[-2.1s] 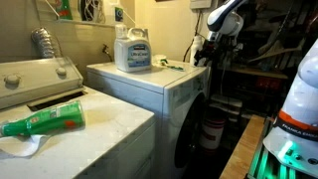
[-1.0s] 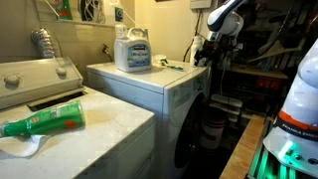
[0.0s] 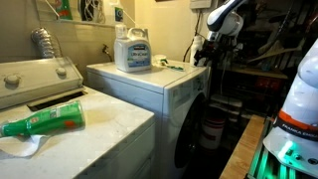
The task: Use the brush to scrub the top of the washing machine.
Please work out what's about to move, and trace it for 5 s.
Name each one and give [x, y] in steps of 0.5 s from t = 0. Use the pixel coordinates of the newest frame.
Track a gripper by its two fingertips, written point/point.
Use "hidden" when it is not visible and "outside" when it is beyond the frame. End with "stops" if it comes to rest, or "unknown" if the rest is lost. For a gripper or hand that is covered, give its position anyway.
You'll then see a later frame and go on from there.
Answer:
green and white scrub brush: [171, 65] [171, 65] [171, 65] [171, 65] [171, 65] [171, 65] [172, 64] [173, 55] [174, 43] [176, 41] [172, 45]
gripper: [204, 66]/[195, 66] [191, 56]/[183, 57] [184, 54]/[177, 57] [182, 58]/[175, 64] [181, 63]/[175, 69] [177, 66]/[174, 69] [177, 66]/[175, 68] [177, 55]/[175, 56] [178, 45]/[176, 44] [181, 44]/[179, 42] [177, 48]/[176, 44]

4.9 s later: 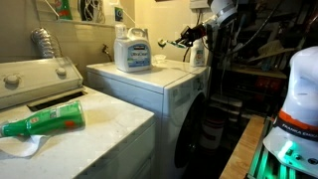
green and white scrub brush: [172, 44] [172, 53] [171, 62] [169, 61] [166, 56] [166, 60] [165, 64] stops
gripper: [177, 47]/[176, 44] [178, 60]/[177, 56] [175, 66]/[174, 63] [172, 64]/[171, 61] [170, 57]/[170, 53] [169, 63]/[169, 59] [169, 65]/[168, 59] [170, 68]/[168, 57] [170, 70]/[166, 59] [172, 69]/[165, 62] [174, 64]/[166, 61]

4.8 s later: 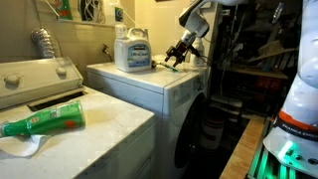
green and white scrub brush: [165, 66] [165, 66] [165, 66] [165, 66] [165, 66] [165, 66] [165, 64] [168, 63] [177, 63] [182, 63] [182, 66]
gripper: [173, 67]/[166, 62] [175, 61]/[168, 62] [177, 58]/[171, 63] [177, 56]/[171, 62] [174, 61]/[169, 68] [172, 65]/[168, 70] [171, 68]/[169, 70] [171, 61]/[169, 63] [179, 64]/[177, 65] [197, 61]/[196, 61] [197, 64]/[196, 64]

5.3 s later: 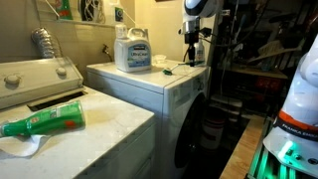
green and white scrub brush: [182, 67] [173, 67] [180, 66] [189, 65] [187, 64] [171, 65] [173, 66] [184, 65] [186, 62] [176, 55] [169, 56]
gripper: [193, 66]/[192, 67] [183, 65]/[182, 66] [188, 66]/[188, 66] [199, 64]/[199, 64] [197, 62]/[197, 63] [180, 64]/[180, 65] [178, 66]/[178, 67] [193, 65]/[193, 66] [199, 63]/[198, 63] [185, 57]/[184, 57] [176, 60]/[174, 60]

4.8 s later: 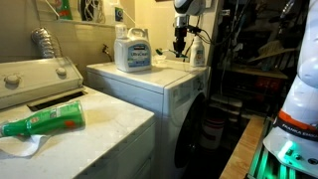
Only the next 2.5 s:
green and white scrub brush: [171, 53] [166, 60] [163, 66] stops
gripper: [180, 57]/[178, 58] [172, 65]/[170, 65] [169, 70]/[166, 70] [170, 67]/[164, 68] [175, 54]/[169, 56] [193, 43]/[190, 47]

